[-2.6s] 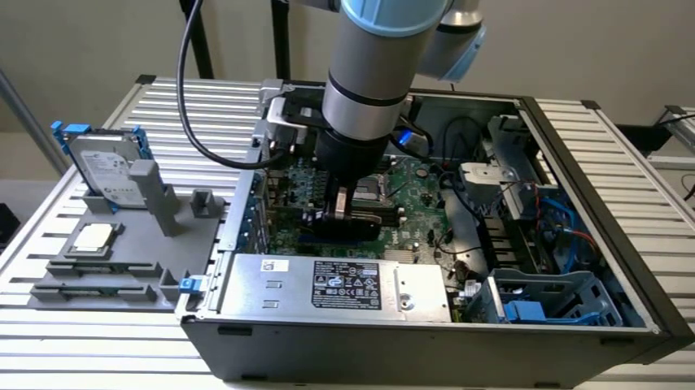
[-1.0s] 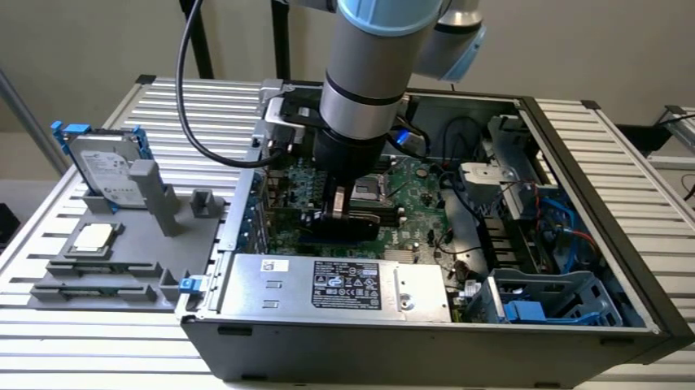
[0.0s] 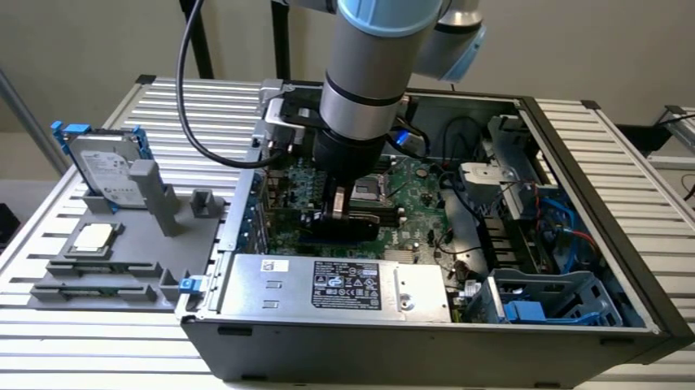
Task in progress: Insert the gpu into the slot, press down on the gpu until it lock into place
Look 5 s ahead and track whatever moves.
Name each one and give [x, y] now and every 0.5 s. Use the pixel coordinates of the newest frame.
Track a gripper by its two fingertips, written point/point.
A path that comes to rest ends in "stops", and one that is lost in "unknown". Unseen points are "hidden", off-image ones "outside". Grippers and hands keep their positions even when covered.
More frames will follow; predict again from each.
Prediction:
gripper: [328, 213]/[328, 223] [329, 214]/[328, 223] [329, 214]/[328, 223] [328, 214]/[327, 223] [326, 214]/[326, 223] [326, 215]/[325, 224] [326, 216]/[326, 225] [326, 215]/[326, 224] [327, 205]/[326, 218] [327, 194]/[326, 207] [326, 193]/[326, 197]

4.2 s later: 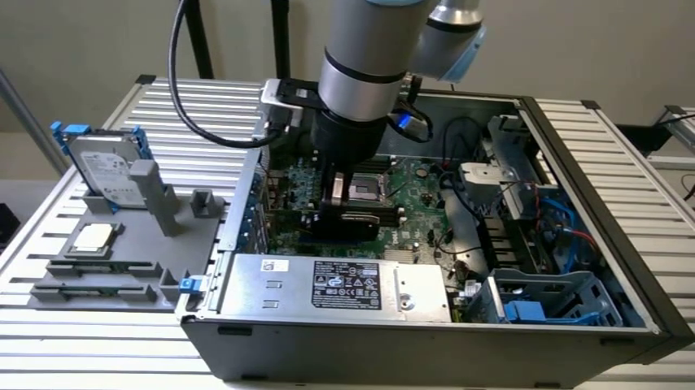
gripper: [327, 201]/[326, 214] [327, 191]/[326, 203] [326, 195]/[325, 196] [325, 195]/[325, 195] [325, 195]/[325, 195] [325, 195]/[325, 195] [324, 195]/[324, 195] [324, 196]/[324, 196] [322, 200]/[322, 200] [322, 203]/[322, 204] [322, 206]/[322, 207]

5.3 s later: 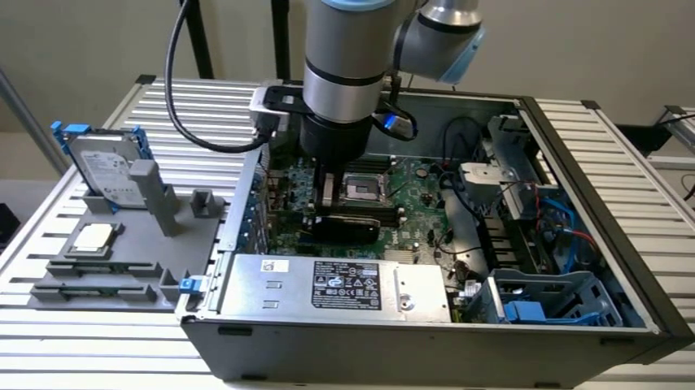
gripper: [323, 208]/[323, 209] [323, 207]/[323, 207] [319, 200]/[319, 200] [311, 200]/[311, 200] [304, 200]/[304, 200] [297, 200]/[297, 200] [291, 201]/[291, 201] [285, 201]/[285, 201] [280, 201]/[279, 202] [277, 199]/[277, 199] [273, 195]/[273, 195]

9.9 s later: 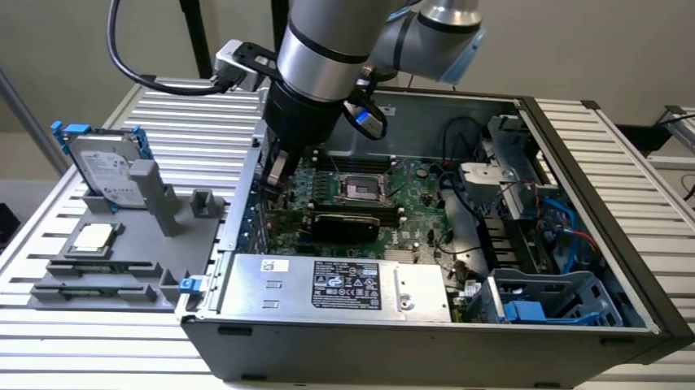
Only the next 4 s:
gripper: [271, 193]/[271, 193] [271, 193]/[271, 193] [271, 195]/[271, 195] [276, 194]/[276, 194] [286, 192]/[286, 192] [299, 195]/[299, 195] [313, 196]/[313, 197] [323, 197]/[323, 198] [328, 195]/[328, 196]

